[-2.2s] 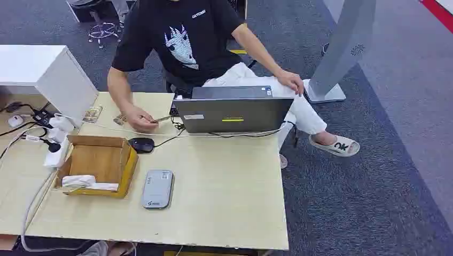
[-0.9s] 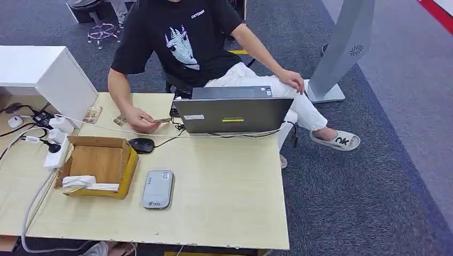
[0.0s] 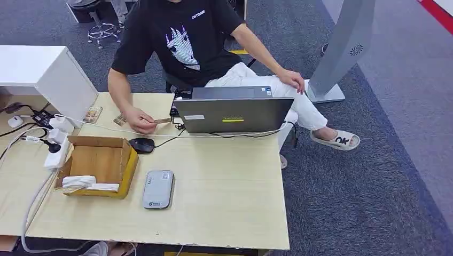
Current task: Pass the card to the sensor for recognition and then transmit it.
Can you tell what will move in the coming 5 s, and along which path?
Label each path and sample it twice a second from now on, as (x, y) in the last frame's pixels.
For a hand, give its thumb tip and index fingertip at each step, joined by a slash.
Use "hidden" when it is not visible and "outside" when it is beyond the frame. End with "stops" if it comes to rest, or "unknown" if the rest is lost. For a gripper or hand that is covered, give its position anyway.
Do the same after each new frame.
tan printed card: (161, 121) (158, 115) (110, 99) (51, 93) (76, 105) (83, 115) (108, 122) (140, 132) (170, 151) (165, 163) (161, 172)
grey five-fingered robot hand: outside outside outside outside (71, 117)/(45, 85) (82, 117)/(77, 108) (106, 123)/(105, 116) (138, 132)/(138, 125) (169, 151)/(171, 144) (166, 163)/(168, 155) (164, 172)/(167, 164)
human hand on the left: (154, 121)/(156, 125) (151, 113)/(151, 118) (107, 95)/(104, 92) (57, 88)/(53, 80) (83, 96)/(77, 97) (98, 109)/(92, 106) (115, 112)/(108, 112) (132, 114)/(124, 117) (131, 116)/(125, 120) (131, 116)/(126, 121) (128, 119)/(122, 123)

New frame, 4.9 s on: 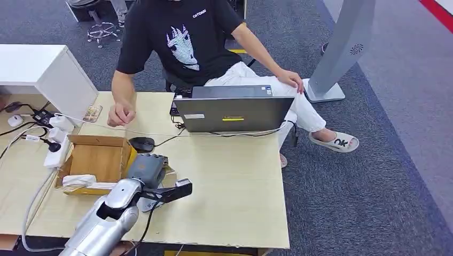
tan printed card: (161, 172) (161, 172) (162, 164) (168, 163) (168, 176) (163, 178) (162, 175) (162, 174) (163, 174) (162, 171) (160, 165)
grey five-fingered robot hand: (164, 172)/(166, 163) (165, 171)/(167, 163) (167, 164)/(169, 157) (173, 163)/(176, 156) (172, 176)/(174, 169) (168, 178)/(170, 170) (167, 175)/(170, 168) (169, 174)/(172, 167) (169, 174)/(172, 167) (168, 171)/(171, 164) (166, 167)/(169, 159)
human hand on the left: (131, 117)/(126, 122) (121, 127)/(110, 129) (122, 131)/(111, 132) (122, 131)/(111, 132) (134, 128)/(125, 133) (148, 139)/(142, 148) (159, 152)/(154, 160) (163, 155)/(158, 161) (161, 156)/(155, 161) (157, 153)/(151, 159) (154, 148)/(148, 154)

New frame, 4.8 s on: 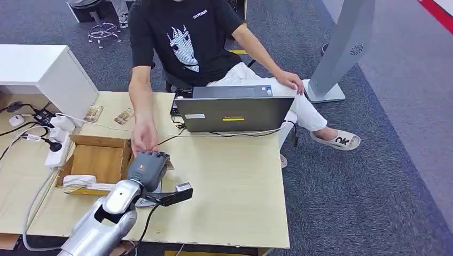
tan printed card: (160, 165) (160, 165) (159, 178) (151, 175) (141, 168) (130, 162) (124, 151) (117, 147) (115, 143) (128, 133) (144, 122)
tan printed card: (68, 189) (68, 189) (68, 189) (65, 187) (61, 184) (57, 181) stops
grey card reader: (148, 188) (148, 188) (147, 189) (146, 188) (144, 186) (143, 184) (152, 179) stops
grey five-fingered robot hand: (166, 167)/(168, 159) (166, 167)/(169, 158) (164, 178)/(167, 170) (154, 176)/(157, 168) (143, 170)/(145, 162) (132, 164)/(133, 156) (123, 155)/(125, 147) (117, 150)/(117, 142) (117, 153)/(115, 139) (102, 164)/(93, 138) (83, 176)/(65, 138)
human hand on the left: (154, 148)/(147, 155) (155, 147)/(149, 153) (159, 148)/(150, 159) (161, 150)/(154, 163) (164, 153)/(158, 166) (166, 156)/(161, 170) (134, 147)/(139, 156) (121, 144)/(129, 150) (120, 140)/(127, 145) (118, 138)/(118, 143) (114, 137)/(106, 142)

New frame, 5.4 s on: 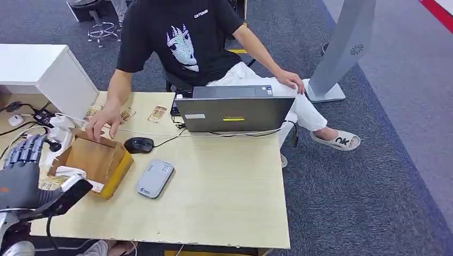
tan printed card: (55, 181) (82, 183) stops
open yellow cardboard box: (91, 163) (108, 161) (113, 161) stops
grey five-fingered robot hand: (68, 185)/(42, 137) (41, 180)/(12, 134) (54, 160)/(42, 113) (79, 170)/(85, 124) (71, 164)/(75, 117) (64, 158)/(66, 111) (48, 188)/(62, 139) (40, 218)/(51, 165) (34, 238)/(45, 183) (45, 228)/(50, 176) (59, 216)/(58, 168)
human hand on the left: (112, 136)/(97, 141) (123, 130)/(113, 135) (128, 131)/(118, 135) (132, 131)/(121, 135) stops

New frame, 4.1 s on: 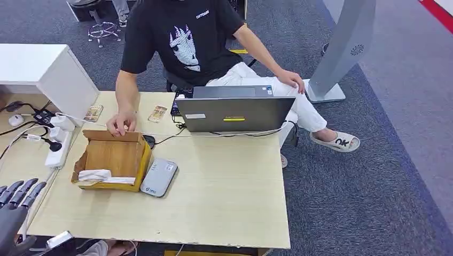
tan printed card: (86, 183) (86, 183) (86, 183) (86, 184) (85, 187) (85, 188) (86, 187) (79, 168) (65, 140) (53, 121) (47, 120)
grey five-fingered robot hand: (35, 238)/(45, 183) (48, 226)/(52, 175) (61, 213)/(59, 166) (73, 203)/(67, 161) (80, 201)/(75, 165) (82, 196)/(80, 173) (81, 189)/(82, 181) (73, 170)/(75, 162) (57, 141)/(58, 133) (44, 124)/(45, 115) (44, 124)/(45, 115)
human hand on the left: (131, 130)/(122, 134) (131, 130)/(122, 134) (131, 130)/(122, 134) (131, 131)/(122, 135) (129, 133)/(121, 137) (127, 135)/(119, 138) (126, 136)/(118, 139) (127, 135)/(119, 139) (91, 124)/(89, 134) (41, 112)/(44, 128) (43, 113)/(45, 126)

